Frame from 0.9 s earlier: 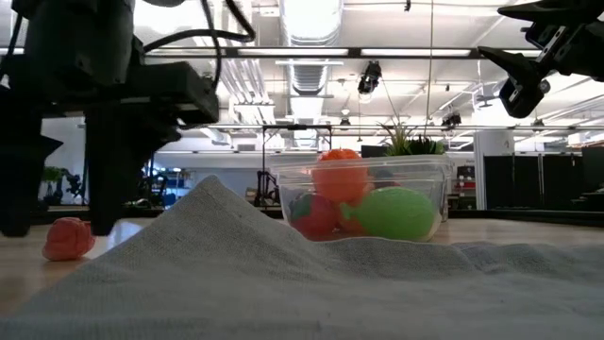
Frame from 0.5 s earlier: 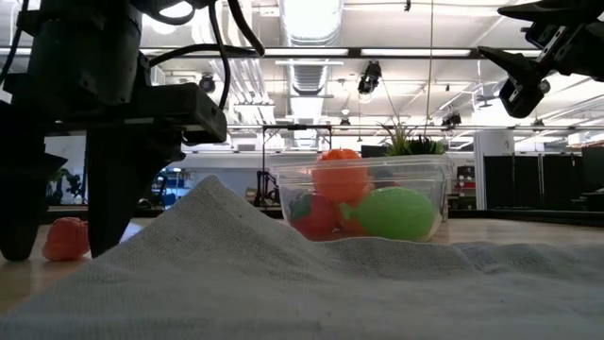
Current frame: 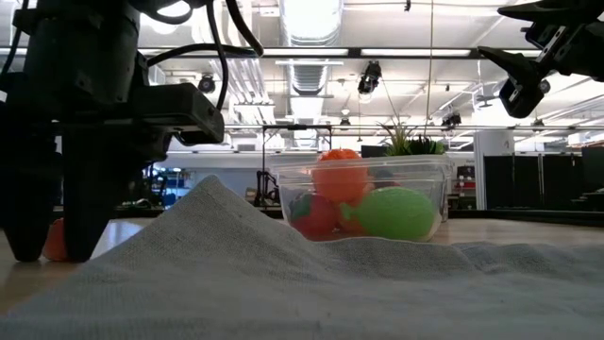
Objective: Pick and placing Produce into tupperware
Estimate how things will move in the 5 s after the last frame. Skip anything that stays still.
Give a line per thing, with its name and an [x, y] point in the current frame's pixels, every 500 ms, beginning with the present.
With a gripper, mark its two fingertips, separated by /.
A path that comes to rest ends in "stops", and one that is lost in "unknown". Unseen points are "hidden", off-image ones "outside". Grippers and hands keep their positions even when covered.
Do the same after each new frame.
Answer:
small red toy pepper: [69, 240] [69, 239] [272, 122] [361, 144] [365, 189] [363, 197] stops
robot's left gripper: [23, 271]/[67, 270] [48, 266]/[74, 266] [263, 140]/[276, 133] [361, 117]/[374, 107] [353, 125]/[381, 101] [349, 49]/[374, 7] [342, 6]/outside [245, 32]/outside [188, 68]/[173, 33] [170, 77]/[155, 44] [164, 63]/[154, 34]
robot's right gripper: [497, 14]/[478, 49] [497, 14]/[478, 49] [497, 14]/[478, 49] [497, 14]/[478, 49] [497, 14]/[478, 49] [492, 18]/[475, 51] [486, 25]/[472, 57] stops

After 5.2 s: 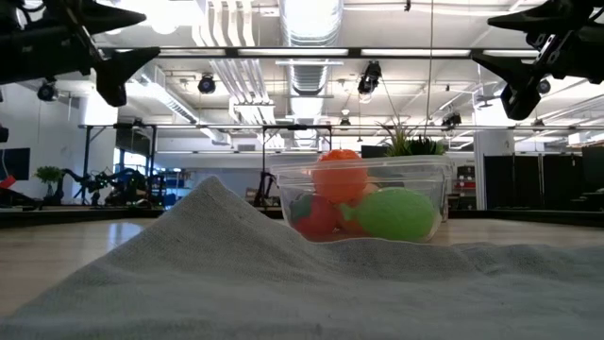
robot's left gripper: [163, 57]/[153, 29] [161, 98]/[149, 74] [161, 102]/[150, 81] [162, 111]/[151, 91] [163, 116]/[152, 98] stops

